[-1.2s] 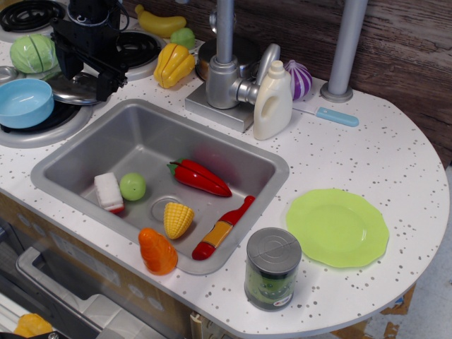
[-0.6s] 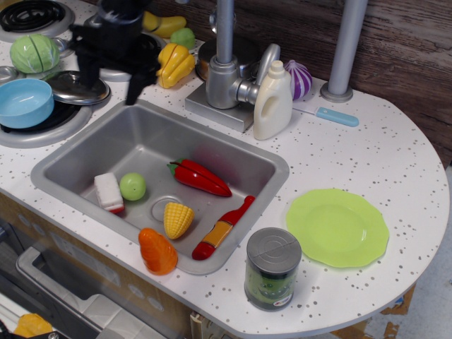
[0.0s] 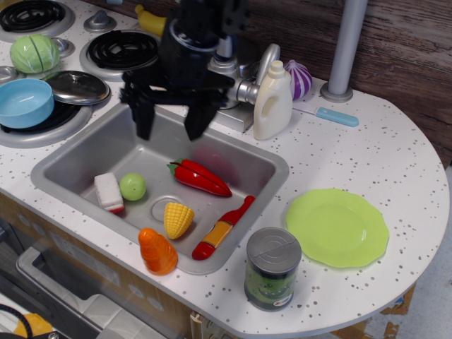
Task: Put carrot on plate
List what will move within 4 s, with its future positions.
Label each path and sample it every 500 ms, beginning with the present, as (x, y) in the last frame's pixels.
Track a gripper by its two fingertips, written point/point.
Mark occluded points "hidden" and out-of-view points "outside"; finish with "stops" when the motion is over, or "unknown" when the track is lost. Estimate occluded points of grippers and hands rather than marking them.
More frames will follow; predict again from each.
orange toy carrot: (158, 252) (158, 252) (158, 252) (158, 252) (158, 252) (186, 227) (213, 201) (241, 175) (281, 180)
black robot gripper: (144, 138)/(194, 138) (148, 168)/(201, 162) (147, 214)/(197, 195) (146, 261)/(194, 228) (142, 274)/(184, 241) (170, 245)/(210, 220) (198, 217)/(236, 200) (226, 188)/(262, 179) (267, 192)/(302, 186)

